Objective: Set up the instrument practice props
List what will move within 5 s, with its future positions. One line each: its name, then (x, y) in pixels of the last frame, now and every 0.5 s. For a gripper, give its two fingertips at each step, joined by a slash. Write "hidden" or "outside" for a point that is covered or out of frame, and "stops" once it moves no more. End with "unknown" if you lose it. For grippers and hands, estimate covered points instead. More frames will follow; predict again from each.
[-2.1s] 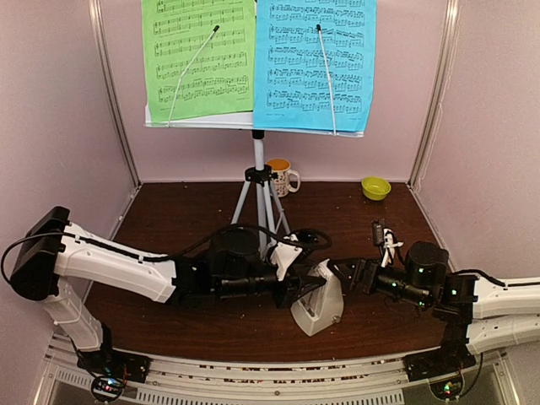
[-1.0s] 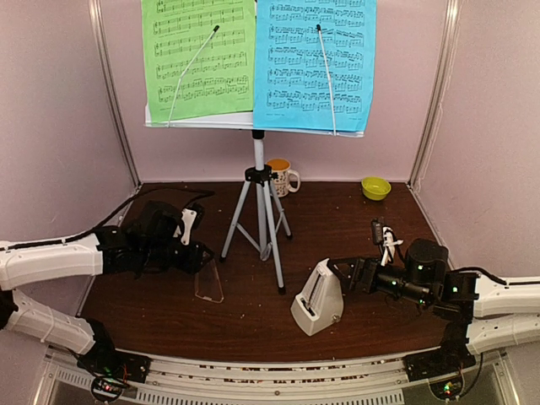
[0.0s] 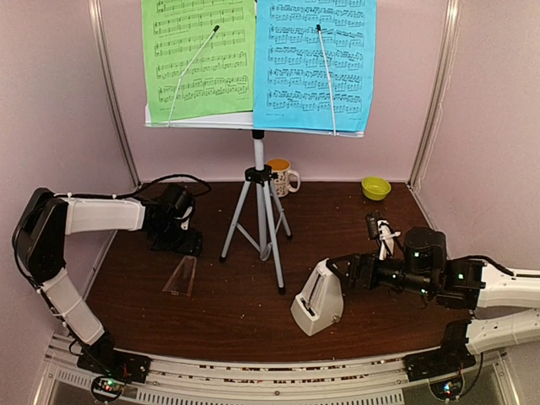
white metronome: (318, 300) (318, 300) (318, 300) (315, 297) (314, 294) (316, 291) (317, 288) (316, 287) stops
robot's left gripper: (176, 246)/(201, 250) (176, 251)/(197, 257) (225, 266)/(237, 277) (274, 283)/(281, 295) (285, 292)/(291, 305) (302, 294)/(307, 306) (292, 282)/(300, 296) (290, 271)/(299, 283) (284, 265)/(293, 276) stops
robot's right gripper: (328, 263)/(352, 259) (347, 274)/(368, 271) (349, 311)/(361, 309) (339, 308)/(350, 307) (330, 289)/(341, 288) (329, 269)/(340, 268) (340, 267)/(360, 262) (348, 293)/(360, 290) (333, 299)/(344, 296) (336, 289)/(356, 281) (321, 285)/(342, 273)

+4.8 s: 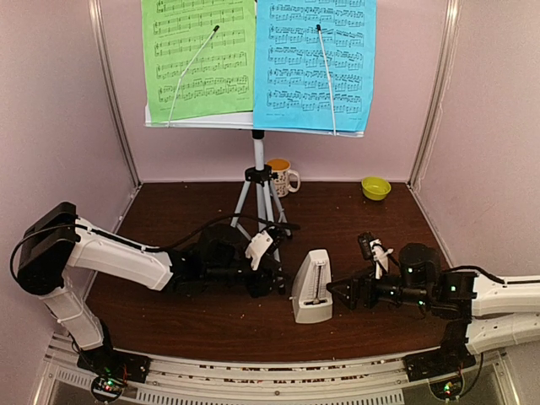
robot's left gripper: (281, 266)/(290, 278) (282, 265)/(291, 277) (282, 265)/(291, 277) (282, 266)/(291, 277) (282, 265)/(291, 277) (281, 265)/(291, 277) (281, 265)/(291, 276) (281, 265)/(290, 276) (280, 265)/(290, 277) (279, 264)/(289, 276) (264, 256)/(274, 266)
robot's right gripper: (328, 287)/(349, 276) (318, 277)/(339, 267) (322, 273)/(335, 267) (326, 277)/(341, 270) (323, 297)/(343, 286) (316, 312)/(336, 301) (308, 305)/(329, 294) (321, 283)/(346, 276) (313, 276)/(345, 268) (341, 270)/(374, 267) (377, 261)/(407, 265)

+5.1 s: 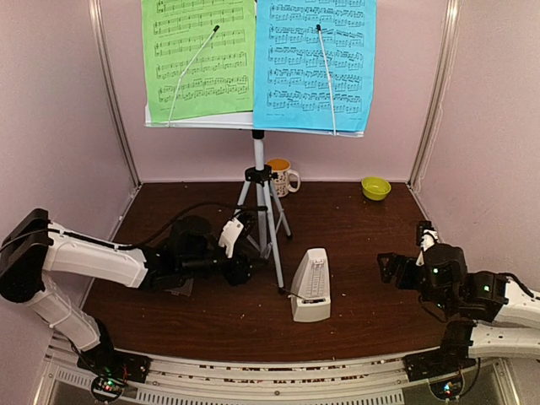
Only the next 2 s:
robot's left gripper: (257, 253)/(267, 263) (218, 227)/(230, 234) (162, 205)/(190, 209) (145, 240)/(172, 236) (147, 247)/(174, 241)
robot's right gripper: (379, 257)/(409, 261) (375, 224)/(406, 226) (361, 205)/(388, 208) (363, 233)/(387, 237) (362, 239)/(386, 244)

